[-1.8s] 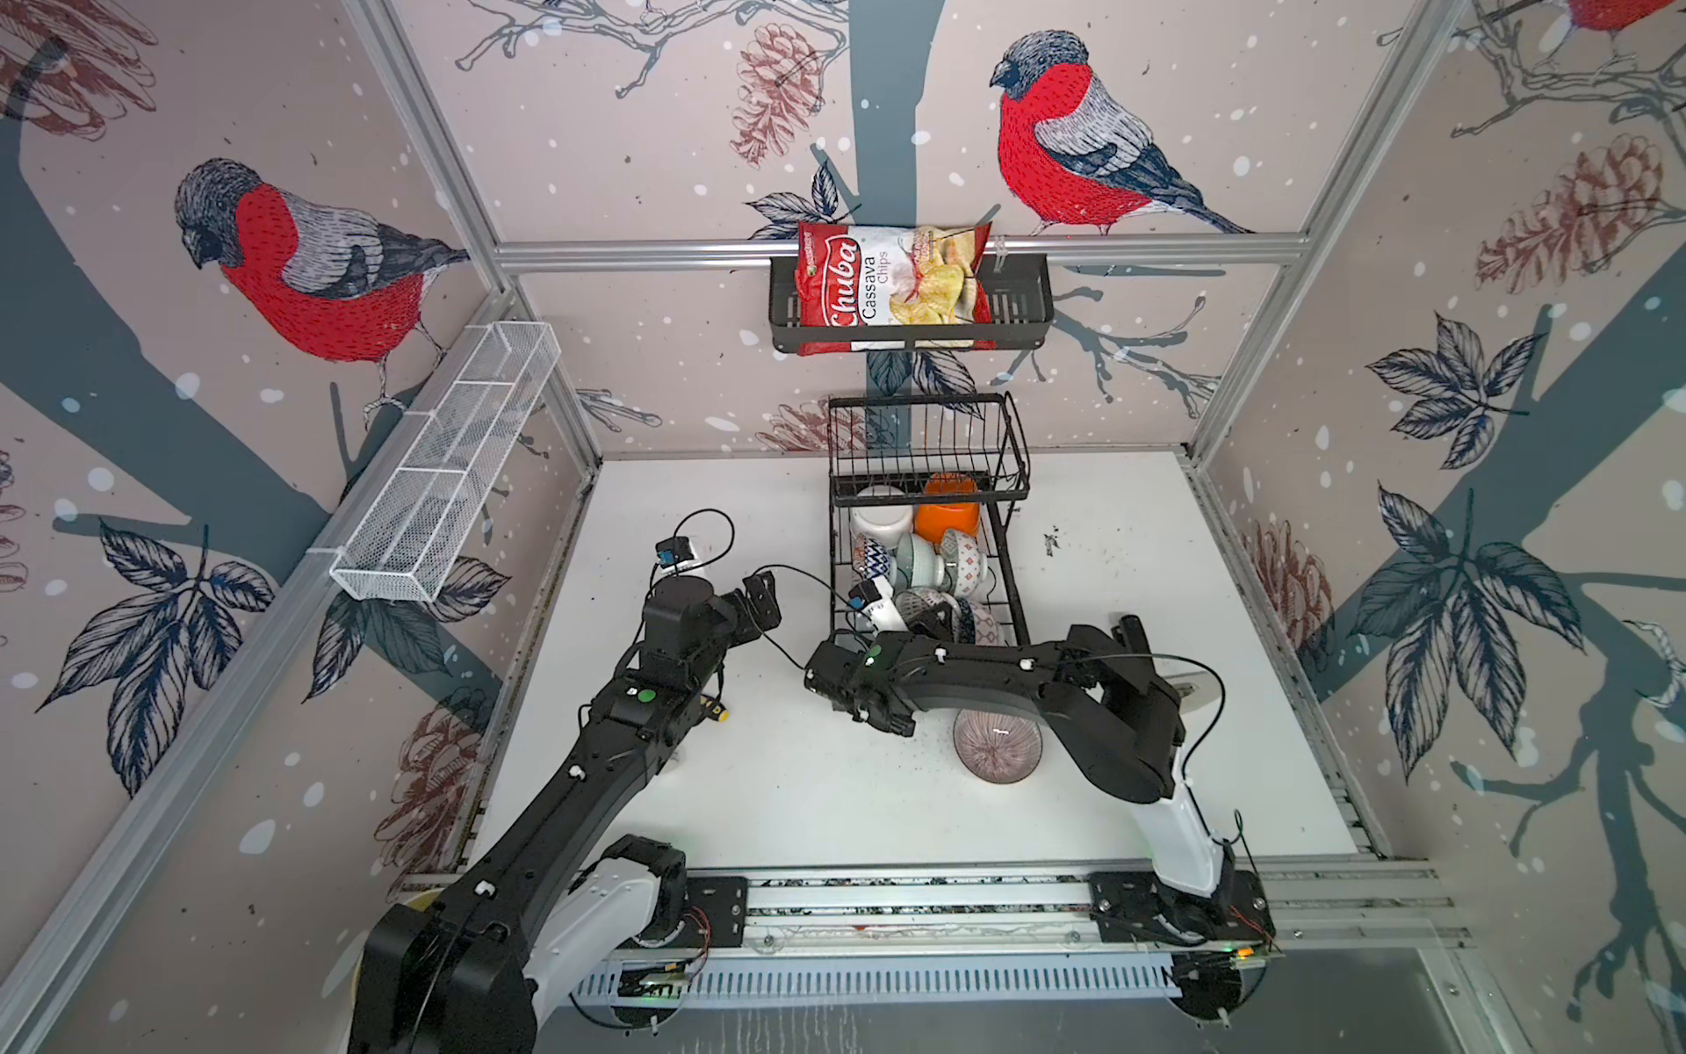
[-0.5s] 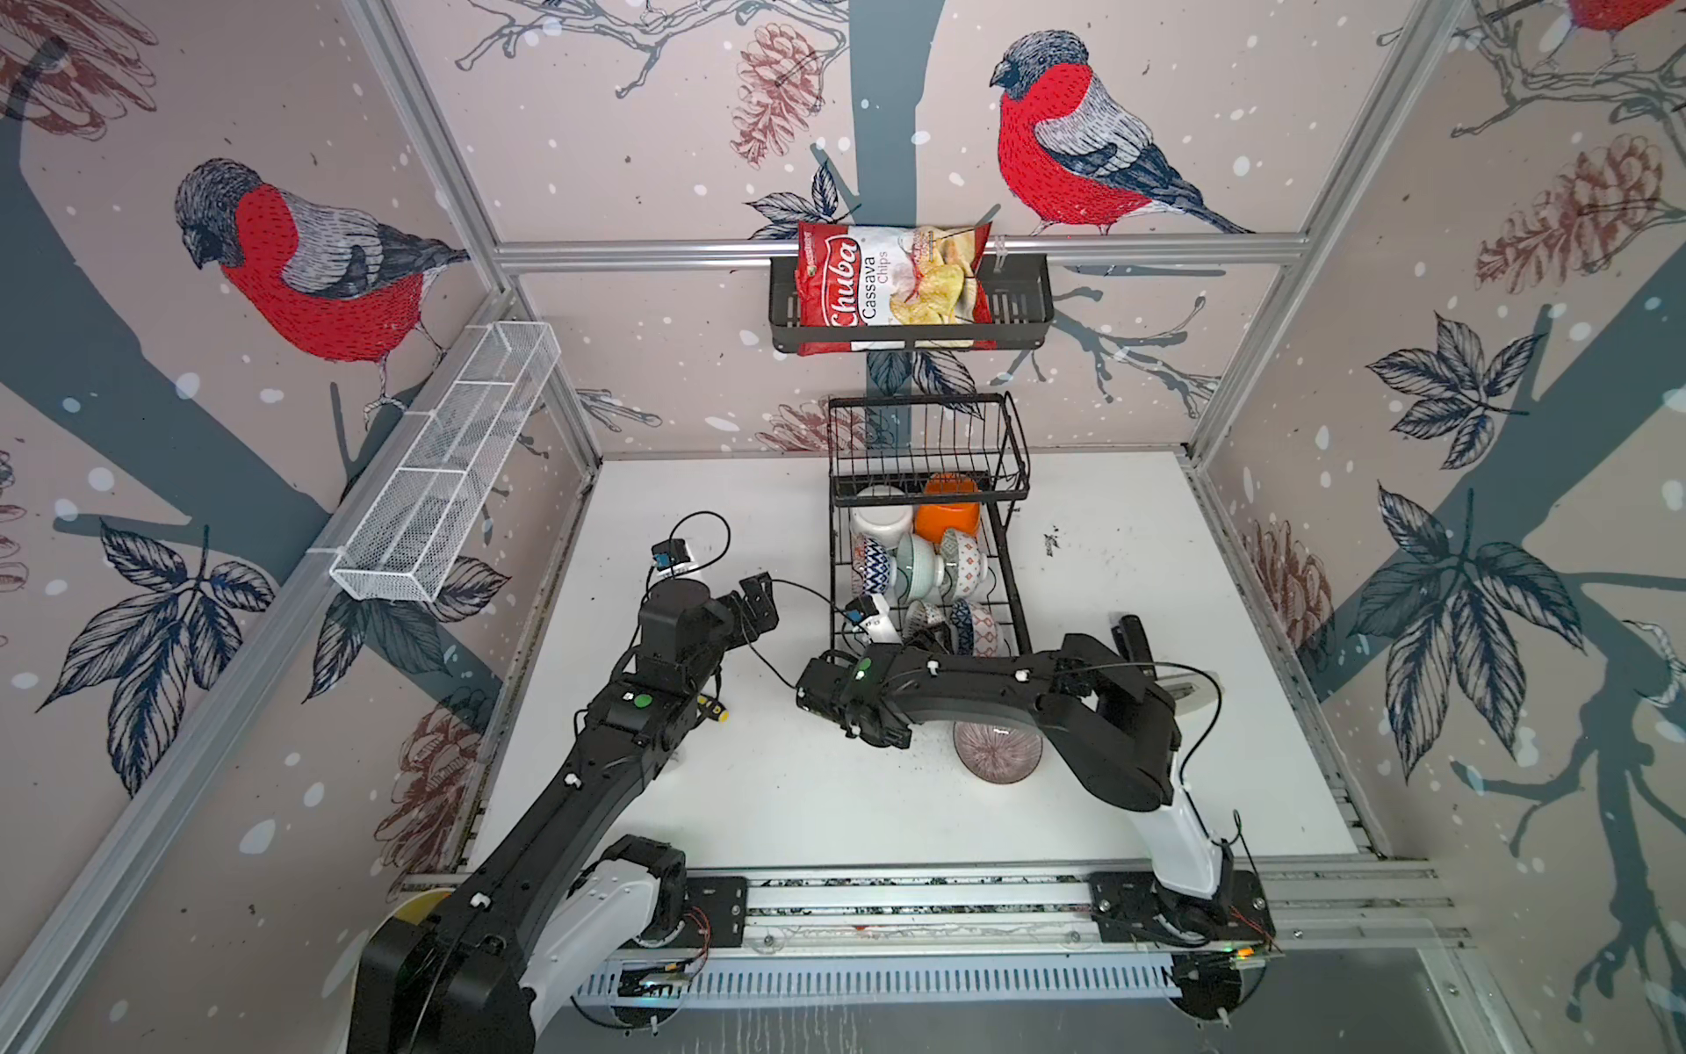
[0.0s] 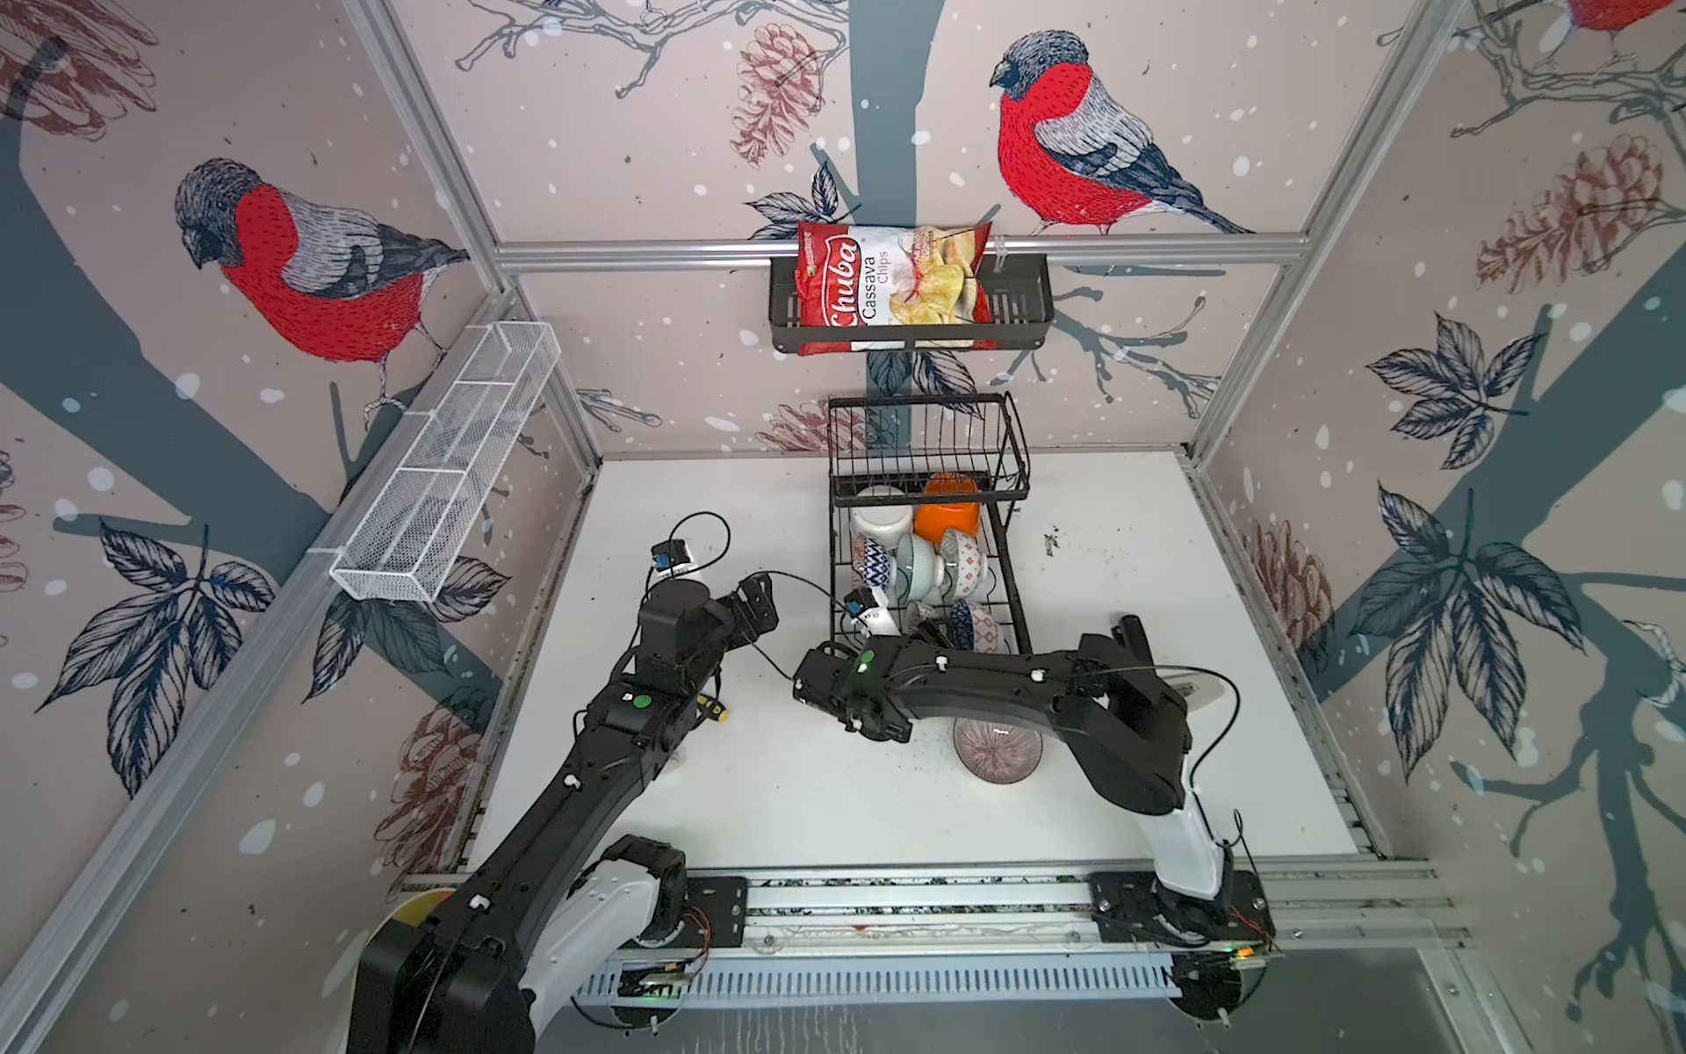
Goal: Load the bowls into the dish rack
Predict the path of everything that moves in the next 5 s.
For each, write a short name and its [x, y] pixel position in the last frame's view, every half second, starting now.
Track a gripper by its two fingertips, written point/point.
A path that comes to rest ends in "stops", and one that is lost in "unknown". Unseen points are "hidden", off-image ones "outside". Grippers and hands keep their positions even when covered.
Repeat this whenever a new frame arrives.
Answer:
robot's left gripper: [709, 599]/[767, 578] [709, 596]/[767, 575] [725, 589]/[783, 576] [763, 598]/[819, 593] [815, 637]/[871, 639] [869, 694]/[924, 705] [911, 712]/[958, 722] [943, 720]/[976, 728] [952, 728]/[967, 733] [960, 727]/[965, 729] [954, 714]/[958, 716]
robot's right gripper: [913, 642]/[947, 621] [895, 637]/[934, 614] [905, 619]/[951, 600] [948, 606]/[998, 594] [1008, 604]/[1061, 604] [1044, 605]/[1099, 611] [1056, 613]/[1112, 622] [1058, 620]/[1113, 628] [1053, 619]/[1108, 627] [1049, 618]/[1103, 625] [1041, 616]/[1095, 621]

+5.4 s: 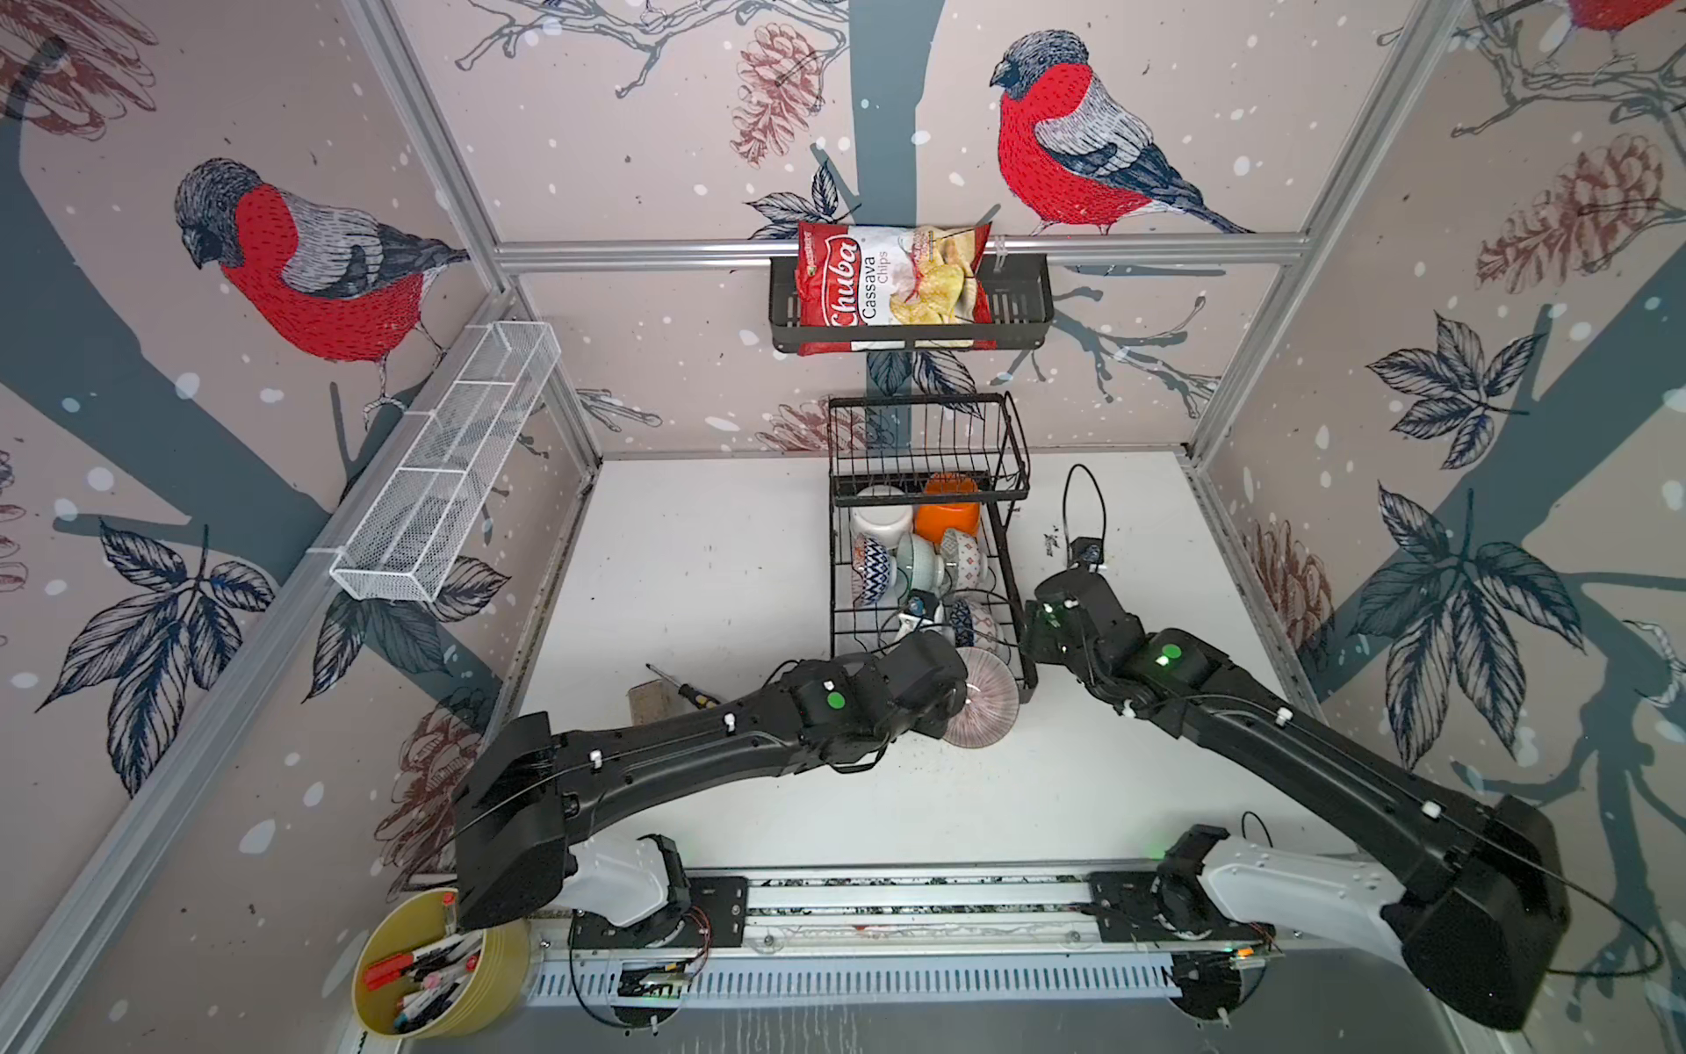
pink striped bowl: [975, 698] [898, 659] [873, 652] [868, 650] [867, 648] [869, 647] [888, 640] [916, 623] [926, 606] stops
robot's left gripper: [930, 678]/[935, 680] [847, 649]/[853, 649] [824, 643]/[829, 643] [823, 641]/[828, 641] [825, 639]/[830, 640] [825, 638]/[834, 638] [782, 630]/[843, 623] [734, 661]/[797, 643] [753, 691]/[815, 675] [773, 703]/[831, 689] [797, 704]/[855, 695]
robot's right gripper: [1029, 613]/[1083, 617] [986, 614]/[1035, 609] [925, 630]/[960, 620] [902, 636]/[925, 628] [900, 634]/[910, 631] [902, 631]/[907, 630] [924, 627]/[928, 625] [955, 612]/[959, 612] [966, 594]/[971, 593] stops

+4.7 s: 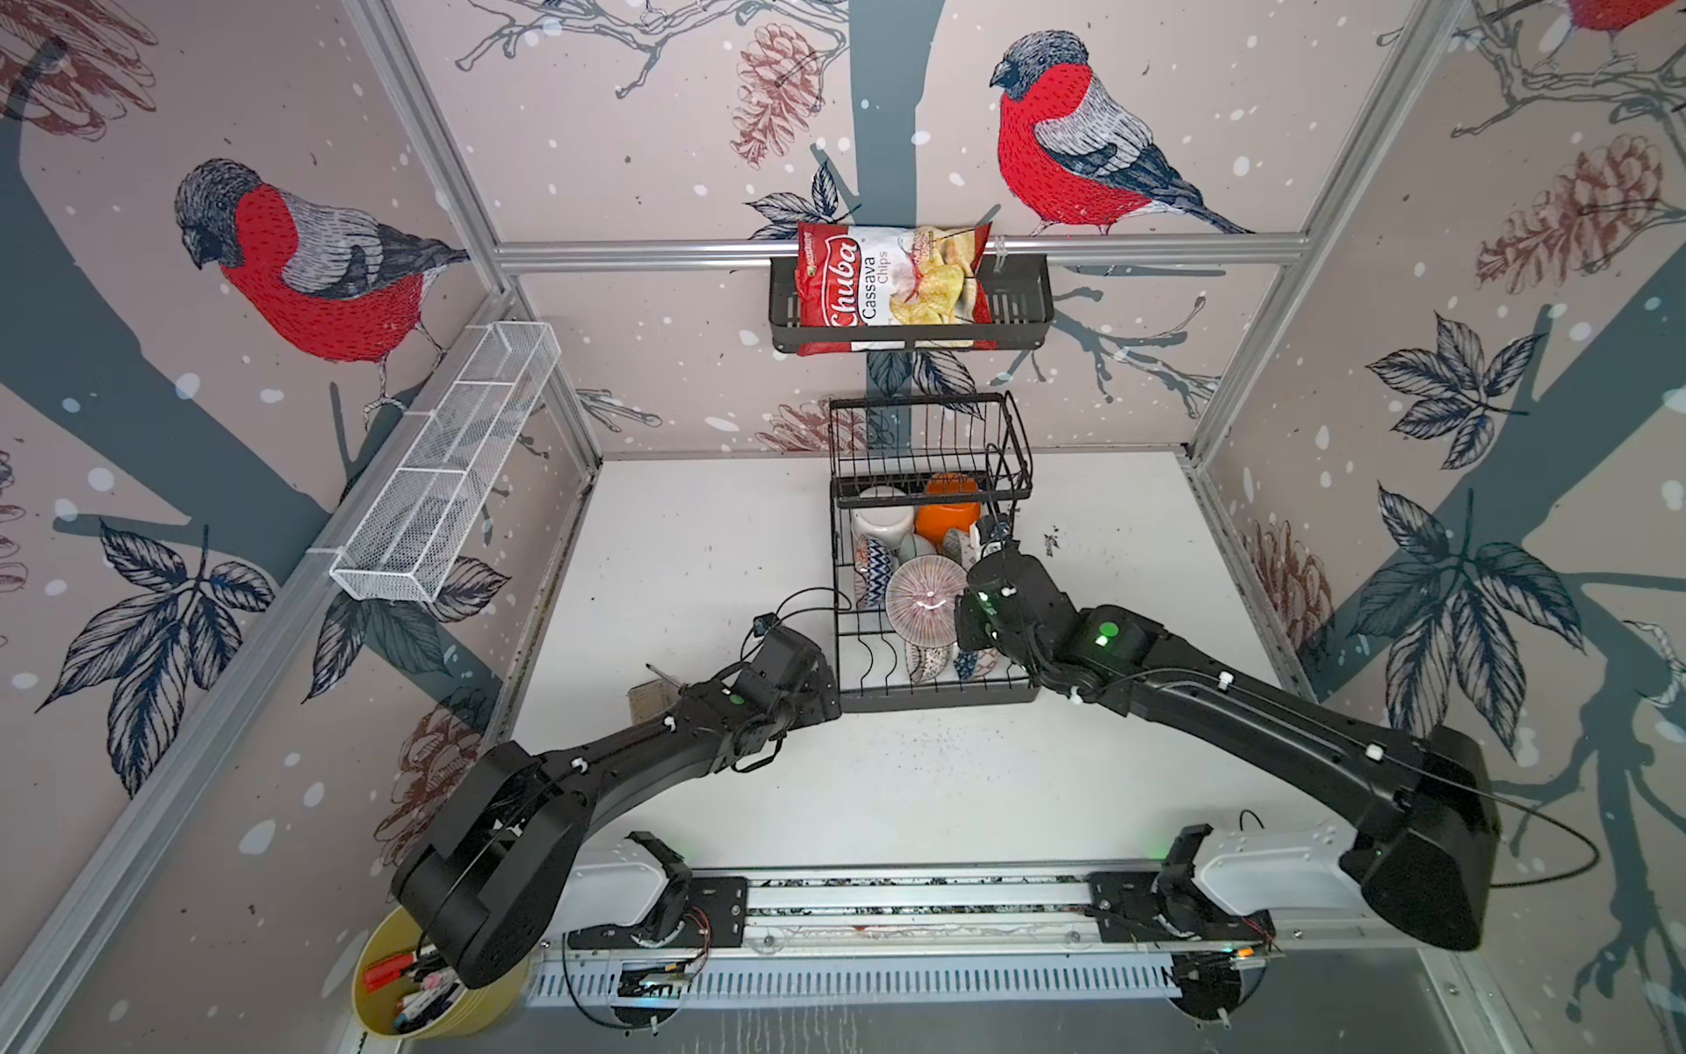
pink striped bowl: [930, 601] [930, 603] [935, 606] [940, 612] [938, 624] hidden hidden hidden hidden hidden [927, 651]
brown and white patterned bowl: [930, 640] [948, 643] [965, 639] [972, 638] hidden [972, 638] stops
robot's left gripper: [779, 704]/[836, 691] [806, 702]/[863, 696] [833, 694]/[889, 693] [837, 674]/[894, 677] [793, 628]/[852, 623] [760, 619]/[816, 608] [750, 619]/[807, 606] stops
robot's right gripper: [966, 592]/[970, 592] [966, 594]/[971, 594] [972, 595]/[976, 594] [977, 592]/[981, 591] [964, 605]/[968, 603] [952, 612]/[956, 611] [958, 619]/[961, 617] [961, 616]/[964, 614] [958, 618]/[961, 616] [952, 622]/[955, 621] [947, 626]/[953, 621]

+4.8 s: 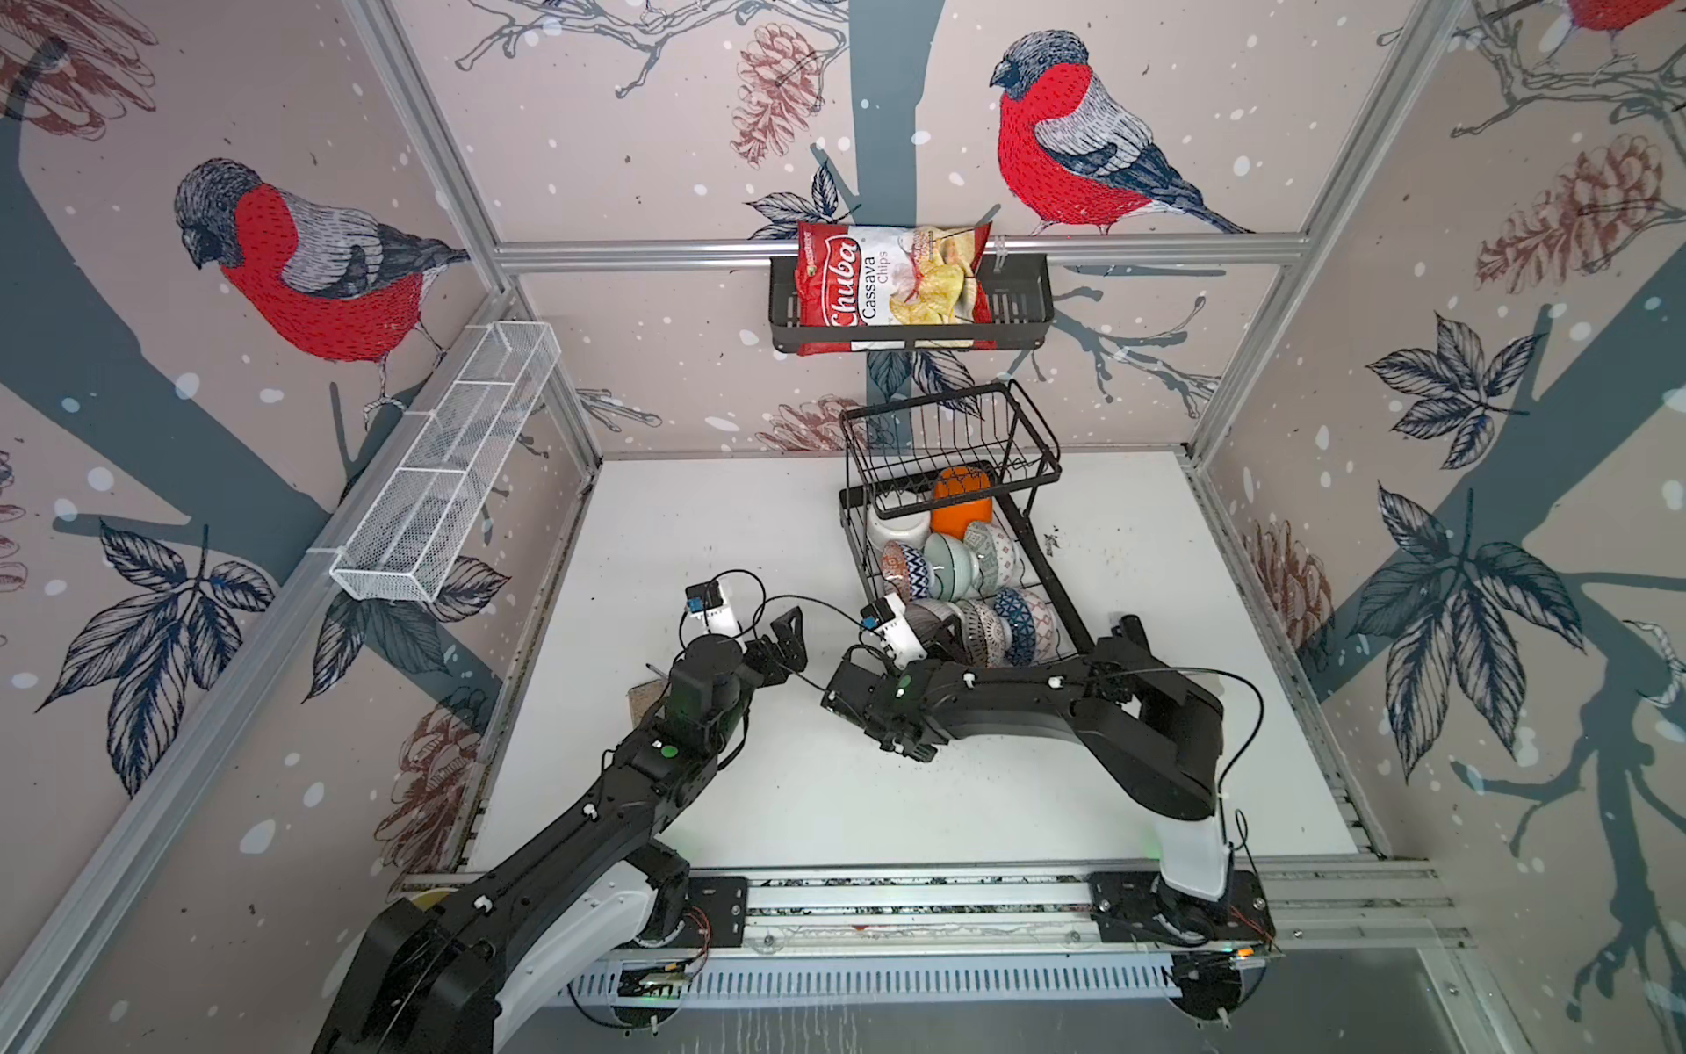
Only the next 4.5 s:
robot's left gripper: [741, 624]/[798, 611] [740, 626]/[797, 614] [737, 625]/[794, 613] [736, 623]/[792, 610] [712, 613]/[773, 593] [644, 629]/[706, 597] [624, 630]/[688, 604] [624, 618]/[689, 598] [630, 603]/[695, 587] [630, 604]/[695, 588]
robot's right gripper: [949, 623]/[954, 621] [940, 633]/[948, 627] [928, 640]/[945, 628] [921, 635]/[949, 619] [925, 596]/[981, 581] [1037, 559]/[1110, 566] [1136, 585]/[1204, 609] [1140, 586]/[1206, 612] [1133, 571]/[1199, 593] [1125, 567]/[1191, 586]

